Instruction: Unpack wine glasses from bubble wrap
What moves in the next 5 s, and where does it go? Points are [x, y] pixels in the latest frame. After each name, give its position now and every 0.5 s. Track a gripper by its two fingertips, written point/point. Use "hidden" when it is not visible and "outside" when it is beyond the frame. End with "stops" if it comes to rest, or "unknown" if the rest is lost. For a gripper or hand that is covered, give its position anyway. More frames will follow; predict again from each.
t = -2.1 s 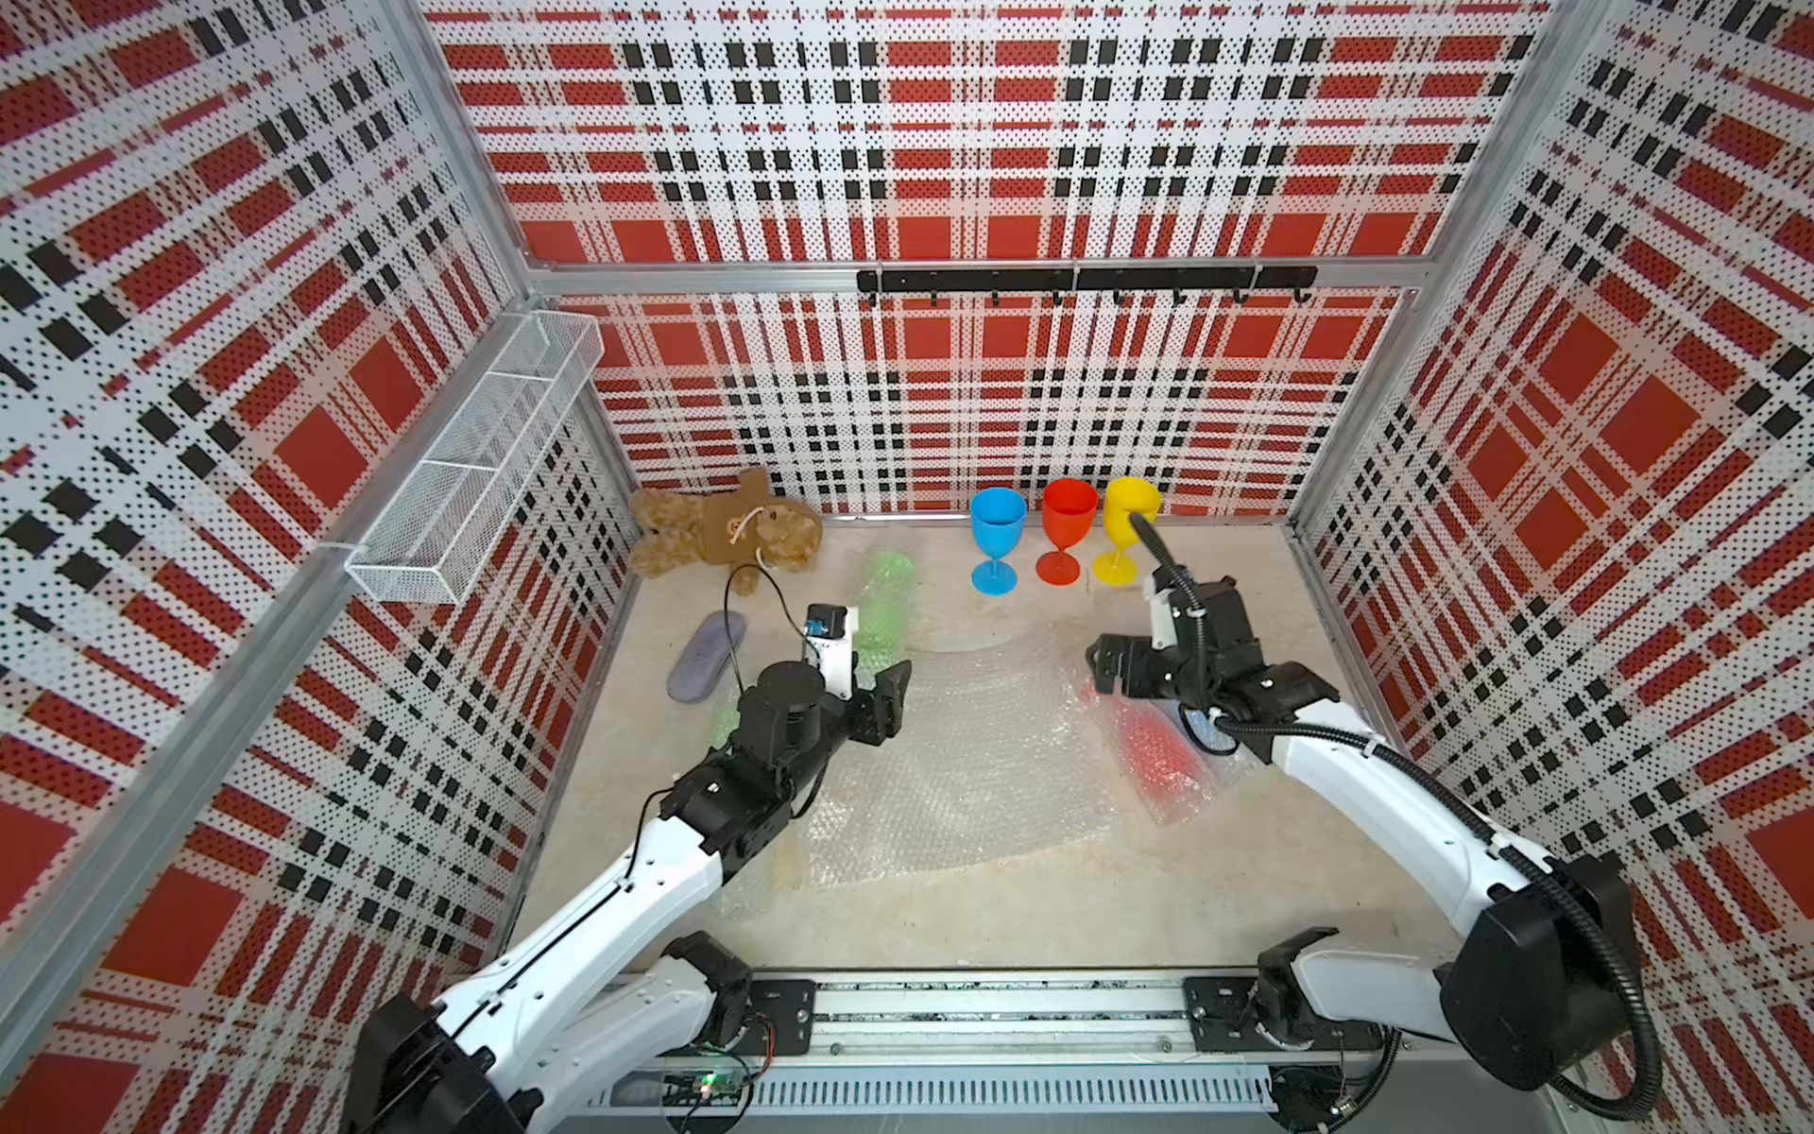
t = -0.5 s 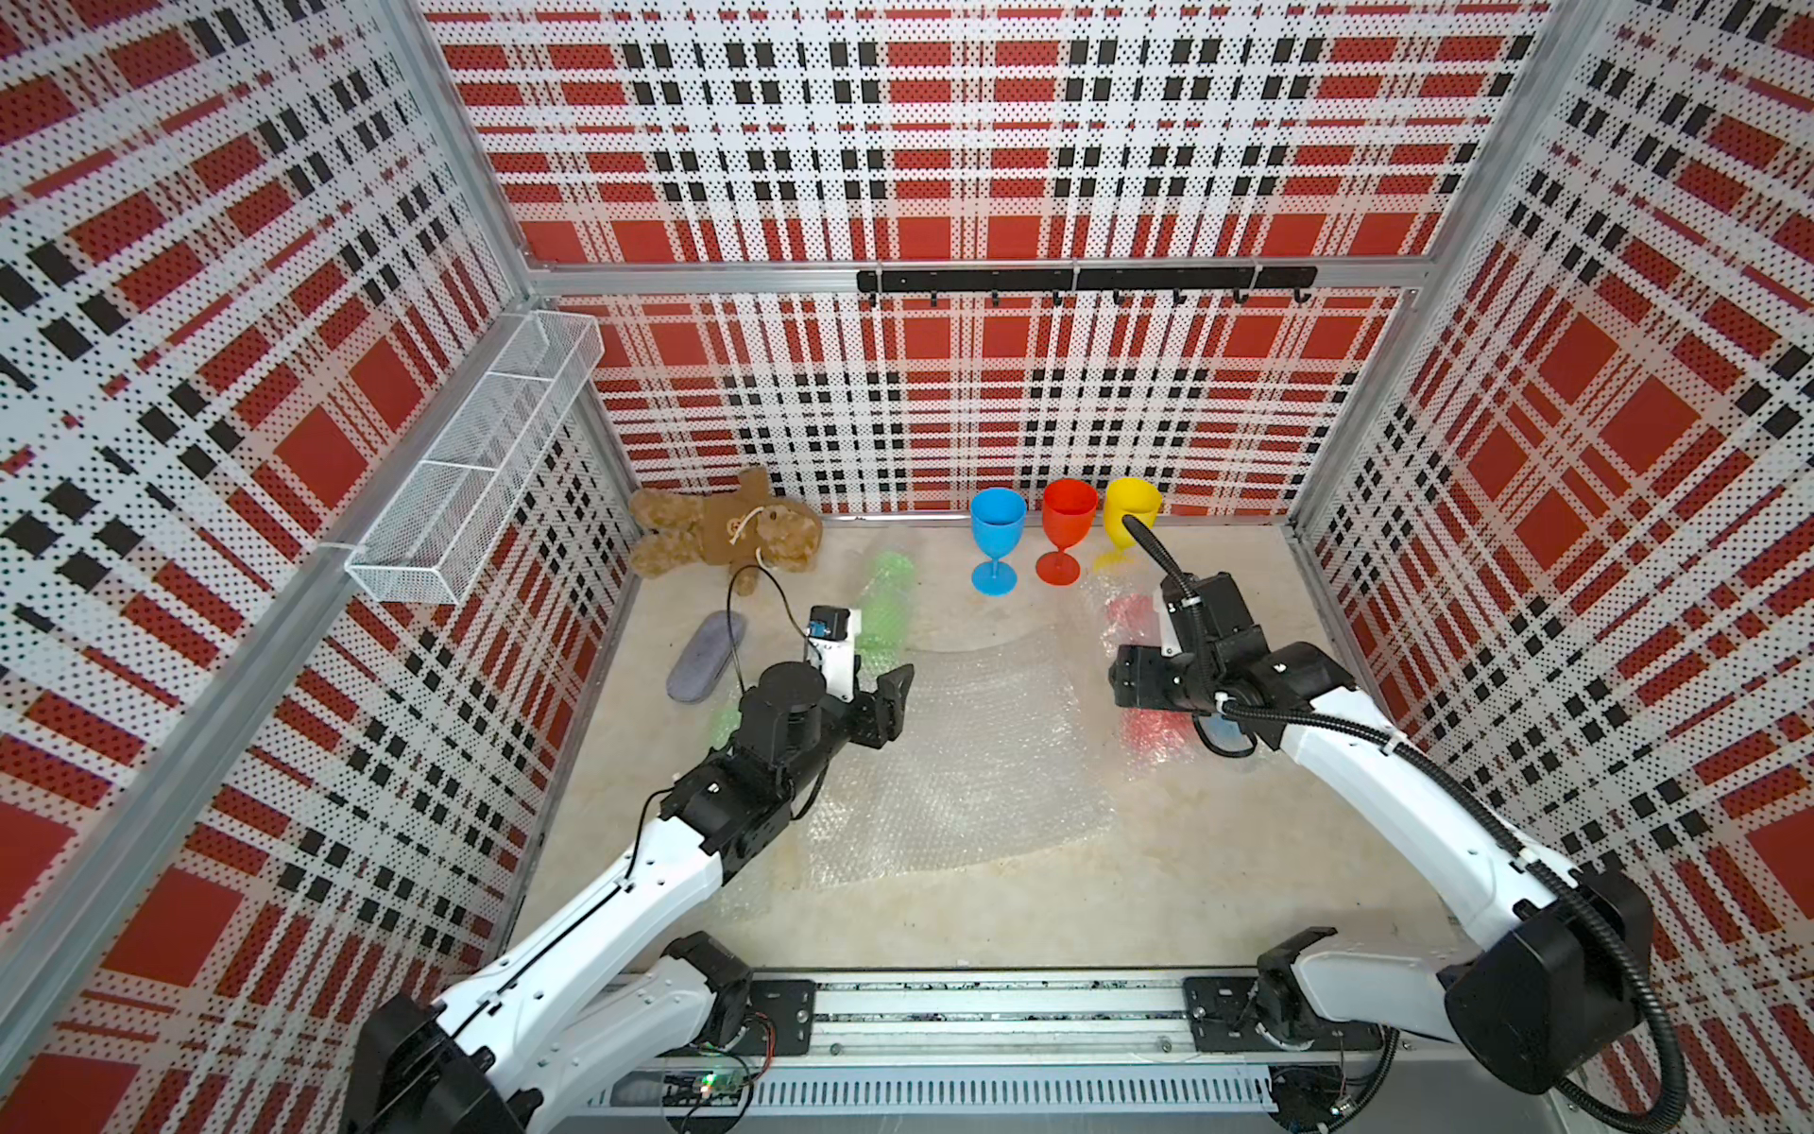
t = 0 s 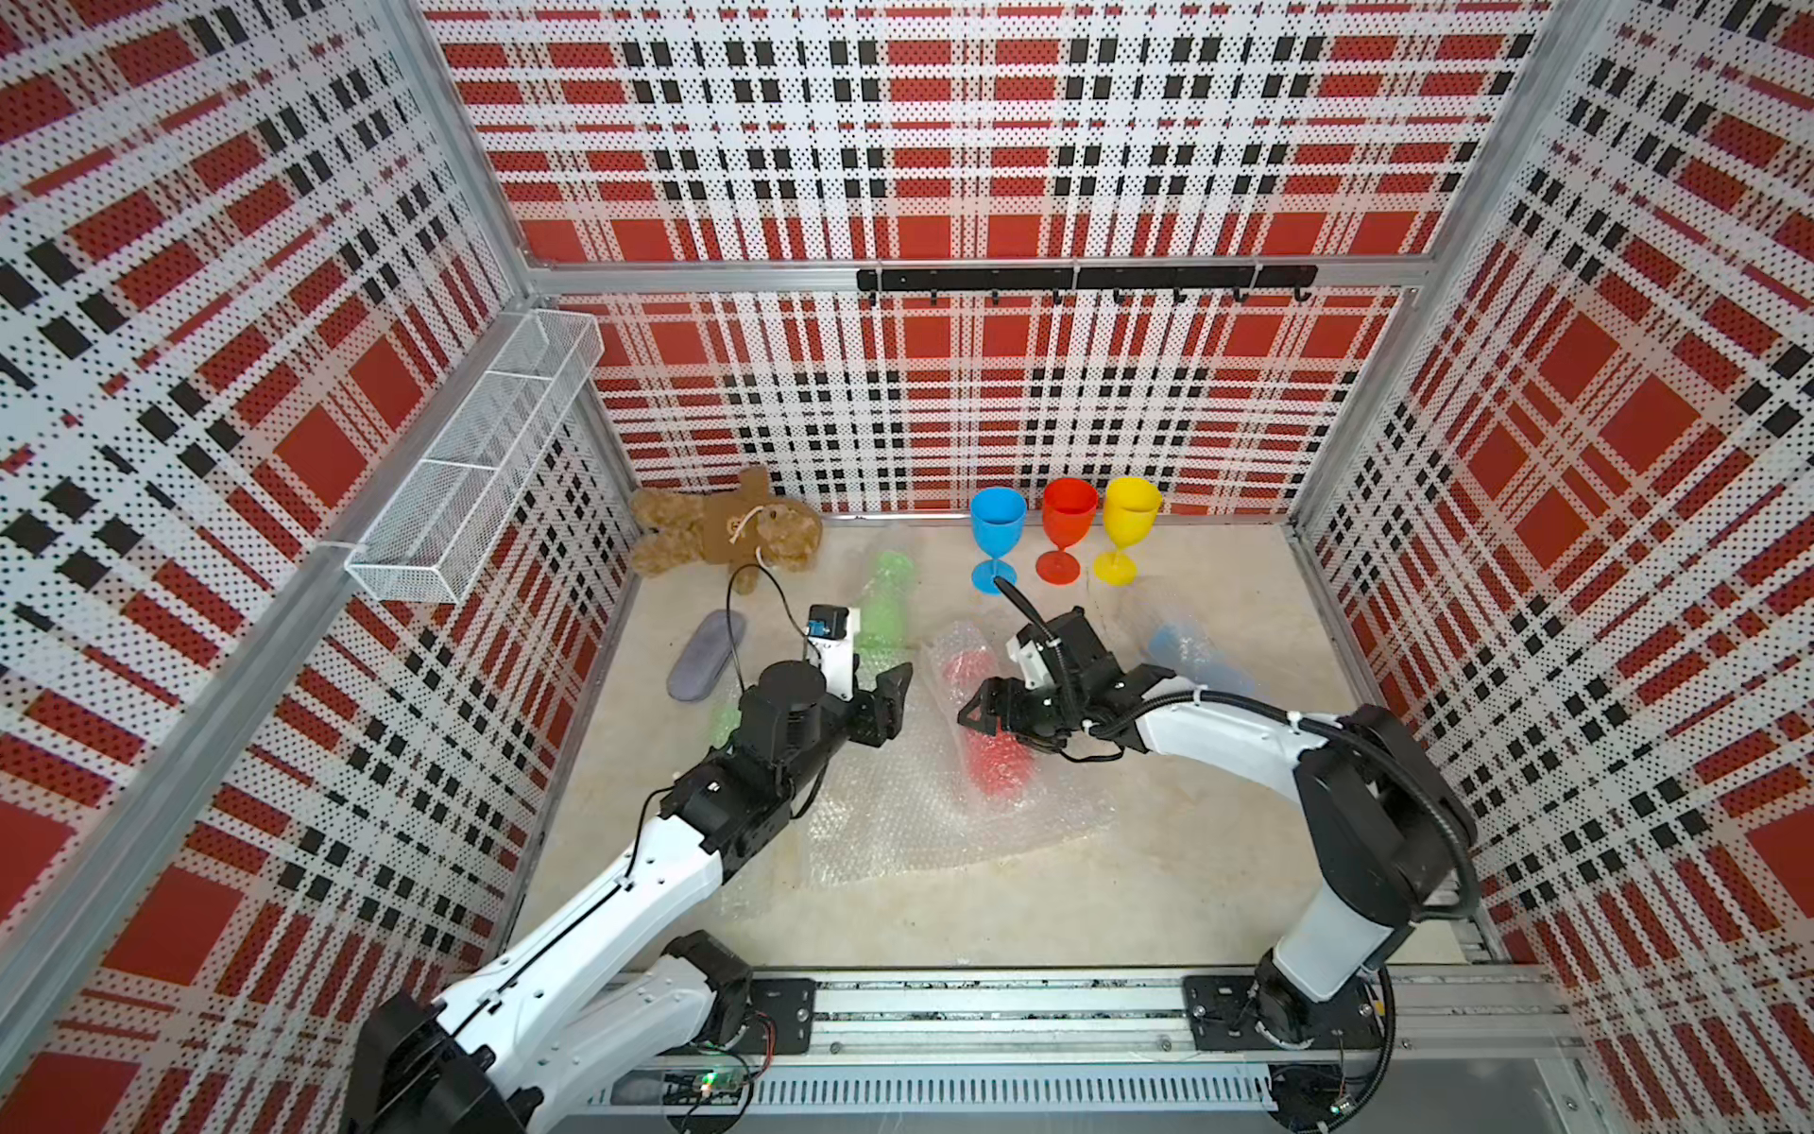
red wine glass: [984, 726] [981, 746] [978, 746] [978, 746] [978, 746] [978, 746] [980, 748] [984, 754] [973, 757] [958, 755] [960, 748]
clear bubble wrap wrapper: [981, 720] [981, 743] [978, 743] [978, 743] [978, 743] [978, 743] [980, 746] [984, 755] [972, 758] [955, 755] [957, 748]
robot's left gripper: [859, 659]/[910, 669] [858, 659]/[910, 669] [858, 650]/[906, 648] [905, 737]/[944, 715] [910, 729]/[943, 708] [914, 724]/[942, 705] [935, 711]/[953, 700] [955, 707]/[957, 706] [969, 689]/[971, 687] stops
robot's right gripper: [960, 718]/[1003, 732] [960, 719]/[1017, 733] [965, 720]/[998, 716] [982, 739]/[1000, 736] [986, 738]/[1002, 735] [988, 737]/[1004, 735] [988, 737]/[1004, 735] [978, 722]/[1017, 716] [968, 697]/[999, 695] [995, 681]/[1024, 698] [989, 695]/[1010, 718]

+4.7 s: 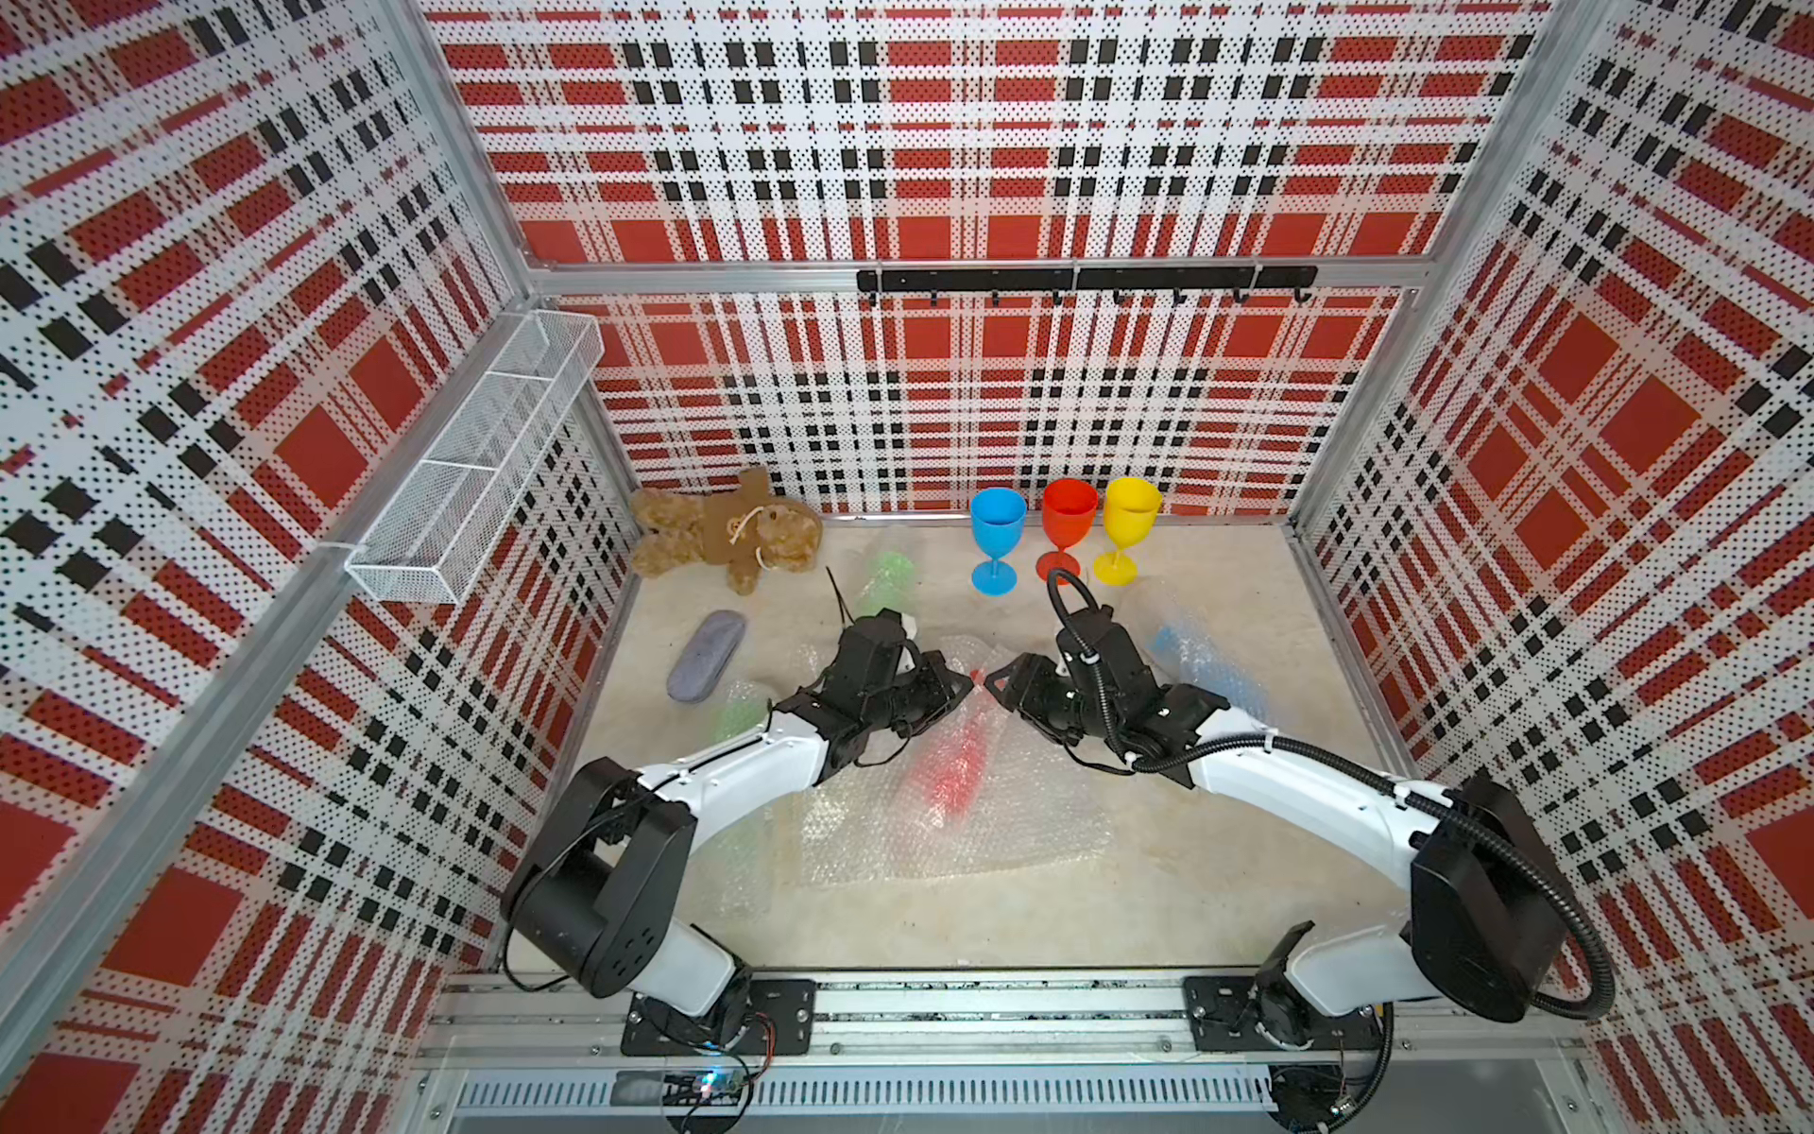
clear bubble wrap wrapper: [955, 754] [958, 746] [958, 746] [961, 717] [955, 718] [952, 721] [952, 731] [957, 758] [969, 785] stops
robot's left gripper: [970, 686]/[971, 684] [970, 683]/[972, 682] [970, 682]/[971, 680] [915, 679]/[917, 678] [898, 693]/[900, 691] [887, 703]/[889, 702] [881, 711]/[883, 710] [874, 719]/[876, 718] [866, 722]/[868, 721] [858, 729]/[882, 714] [838, 710]/[871, 696]
robot's right gripper: [987, 681]/[1015, 703] [990, 698]/[1011, 722] [992, 704]/[995, 707] [1011, 692]/[1013, 693] [1004, 691]/[1006, 692] [1009, 697]/[1011, 697] [1012, 697]/[1015, 698] [1015, 705]/[1017, 706] [1024, 704]/[1033, 706] [1045, 651]/[1075, 652] [997, 718]/[1005, 717]

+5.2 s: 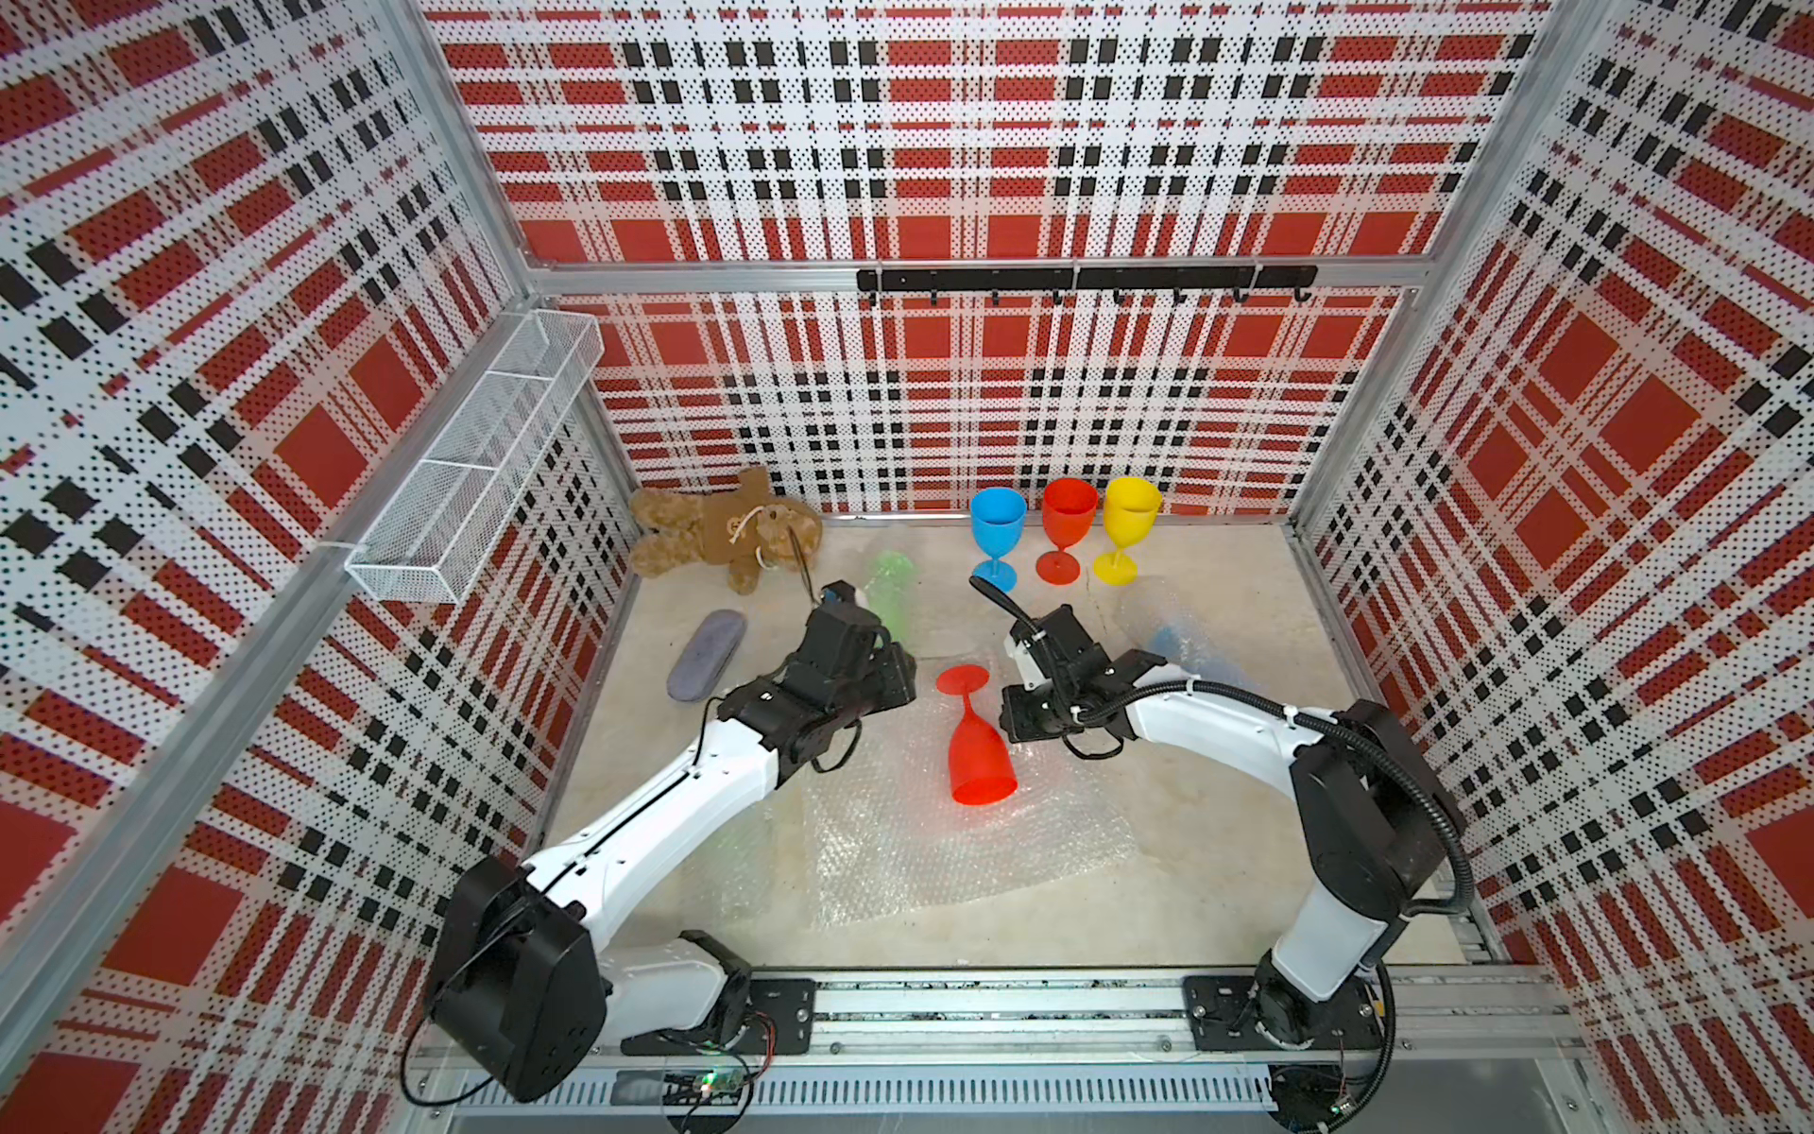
red wine glass: [975, 743] [975, 743] [1002, 730] [1017, 723] [1017, 723] [1016, 716] [1003, 695] [981, 718] stops
flat bubble wrap sheet: [969, 788] [969, 788] [989, 776] stops
robot's left gripper: [882, 674]/[914, 665] [925, 732]/[945, 729] [886, 751]/[901, 746] [880, 733]/[897, 728] [865, 684]/[883, 679] [849, 676]/[866, 671] [860, 671]/[898, 669] [892, 634]/[937, 666] [909, 631]/[936, 657] [934, 651]/[941, 659] [934, 656]/[939, 663]
robot's right gripper: [1000, 724]/[1008, 723] [1017, 731]/[1026, 731] [1038, 719]/[1058, 723] [1031, 681]/[1081, 687] [978, 732]/[1044, 725] [986, 751]/[1038, 747] [973, 730]/[1019, 713] [955, 758]/[986, 736] stops

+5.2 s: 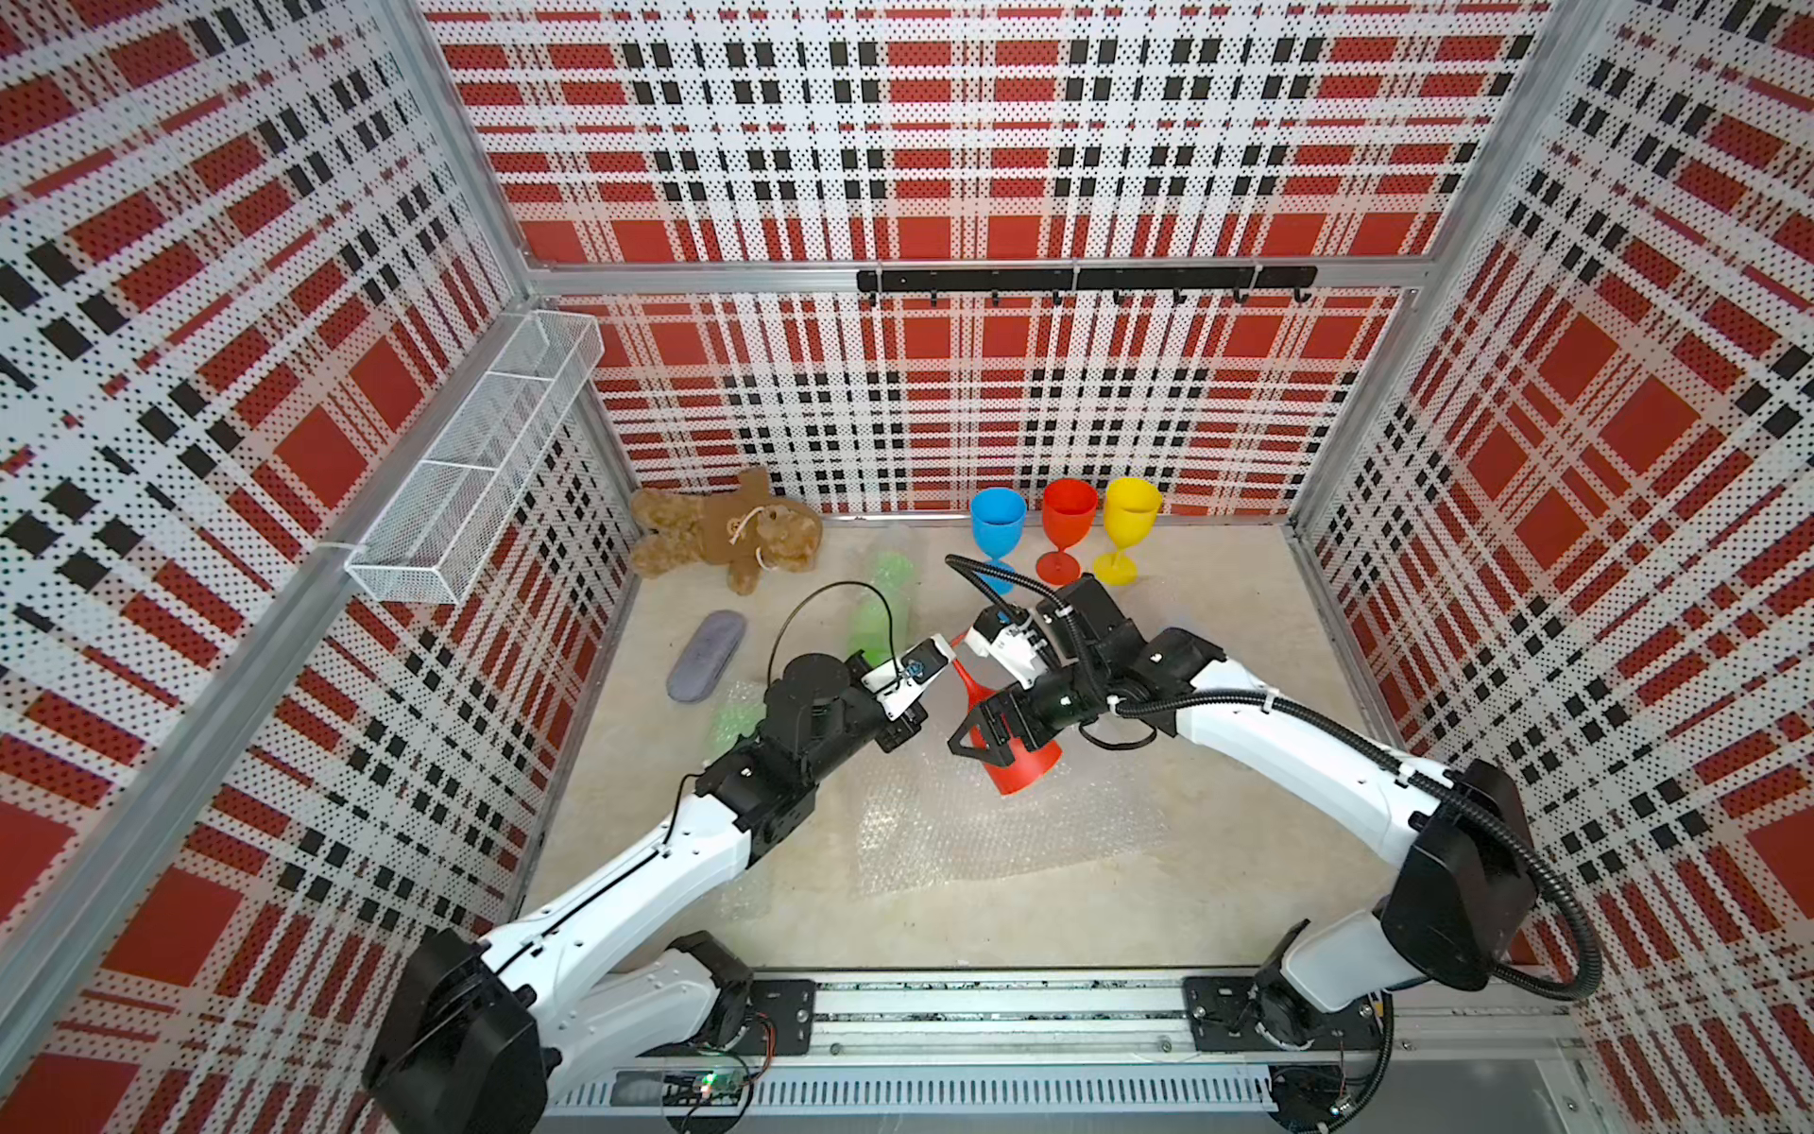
red wine glass: [998, 726] [989, 655] [984, 643] [980, 631] [992, 612] [1014, 588] [1000, 568] [960, 551] [941, 538] stops
robot's left gripper: [932, 659]/[936, 664] [917, 669]/[921, 670] [927, 669]/[930, 670] [928, 671]/[931, 672] [928, 676]/[931, 676] [888, 659]/[917, 659] [837, 628]/[885, 630] [815, 631]/[868, 633] stops
robot's right gripper: [950, 749]/[993, 718] [1013, 675]/[1066, 626] [1014, 664]/[1062, 609] [973, 652]/[1011, 591] [966, 640]/[995, 593] [987, 617]/[1024, 580] [1005, 547]/[1050, 523] [942, 533]/[981, 510] [914, 525]/[955, 507] stops

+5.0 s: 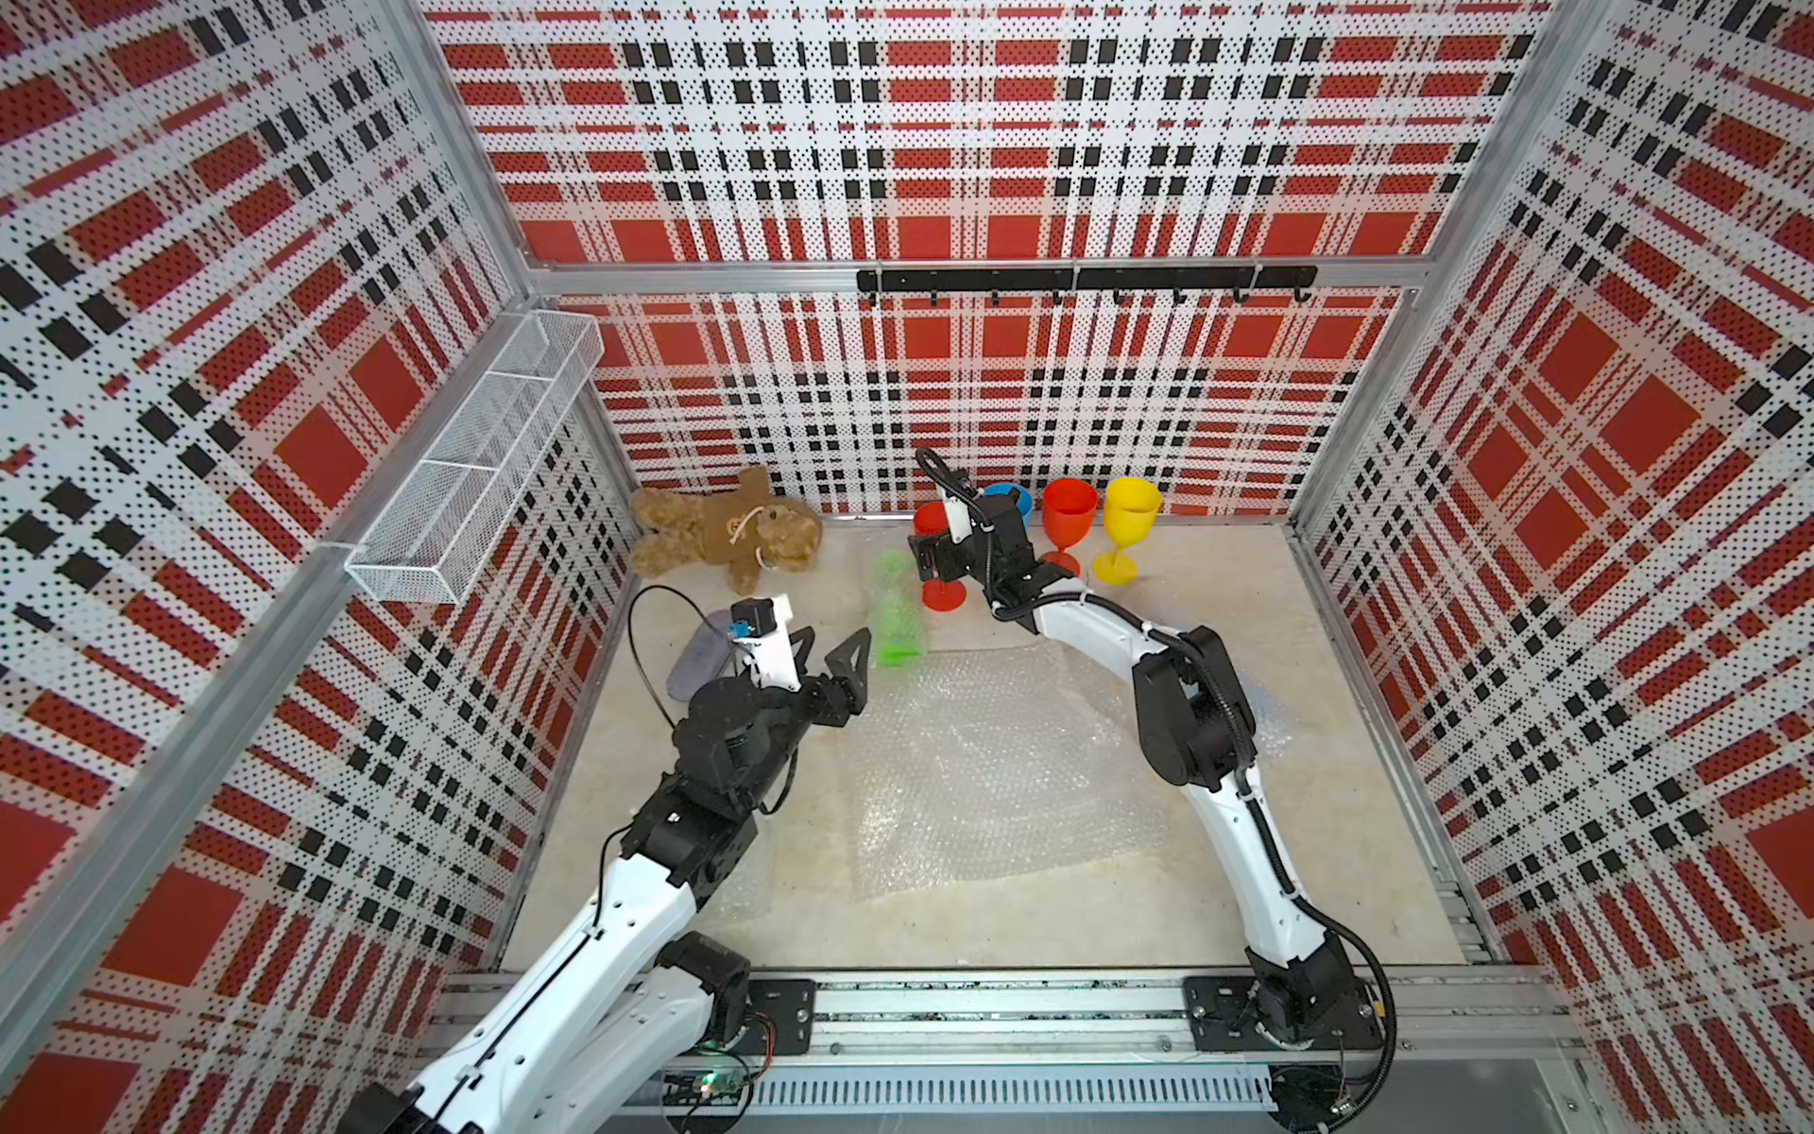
green glass in bubble wrap: [896, 610] [896, 610] [896, 610] [896, 610] [896, 610] [896, 610] [881, 606] [867, 601] [873, 595] [938, 584] [990, 628]
robot's left gripper: [814, 631]/[868, 634] [809, 630]/[864, 632] [787, 632]/[843, 626] [789, 623]/[856, 603] [842, 609]/[902, 595] [858, 610]/[917, 601] [850, 614]/[897, 603] [836, 614]/[886, 596] [829, 606]/[871, 587] [863, 579]/[917, 582] [937, 614]/[960, 667]
robot's right gripper: [909, 539]/[964, 518] [911, 545]/[965, 524] [908, 497]/[967, 472] [975, 519]/[1046, 507] [1021, 617]/[1081, 611] [1030, 642]/[1092, 635] [1032, 640]/[1095, 633] [1033, 641]/[1095, 635] [1035, 636]/[1099, 630] [1062, 626]/[1131, 619] [1134, 607]/[1214, 571]

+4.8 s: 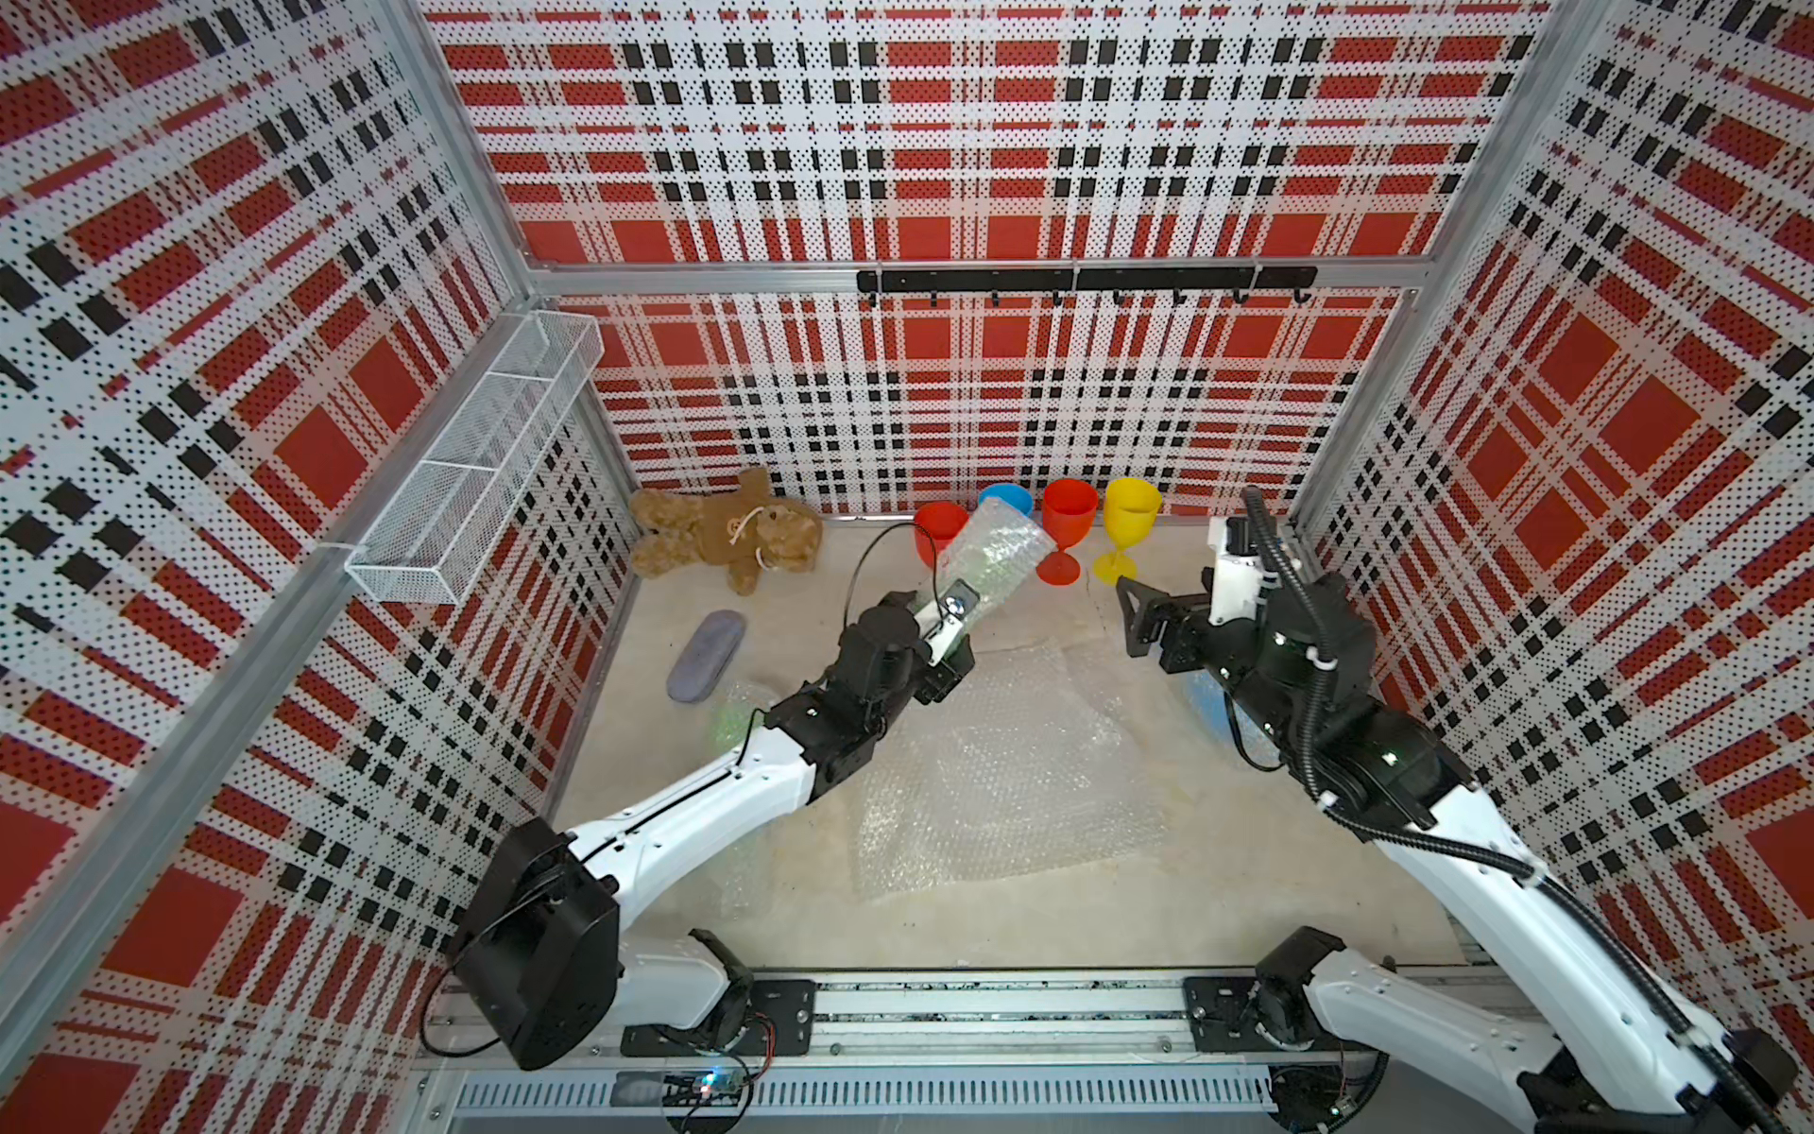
green glass in bubble wrap: [972, 578] [985, 670] [981, 693] [985, 705] [989, 717] [997, 721] [1010, 712] [1022, 690] [1025, 674] [1017, 653] [1008, 672]
robot's left gripper: [913, 595]/[962, 636] [948, 648]/[940, 700] [983, 664]/[962, 709] [994, 684]/[969, 729] [988, 675]/[964, 727] [946, 676]/[932, 732] [918, 649]/[927, 708] [922, 640]/[948, 700] [888, 610]/[934, 665] [861, 578]/[940, 603] [876, 647]/[949, 653]
robot's right gripper: [1120, 582]/[1201, 574] [1092, 702]/[1135, 636] [1078, 791]/[1083, 715] [1053, 746]/[1056, 712] [1044, 731]/[1044, 728] [1048, 725]/[1048, 721] [1056, 710]/[1058, 707] [1080, 687]/[1081, 684] [1090, 662]/[1092, 659] [1076, 658]/[1079, 656] [1046, 685]/[1049, 684]

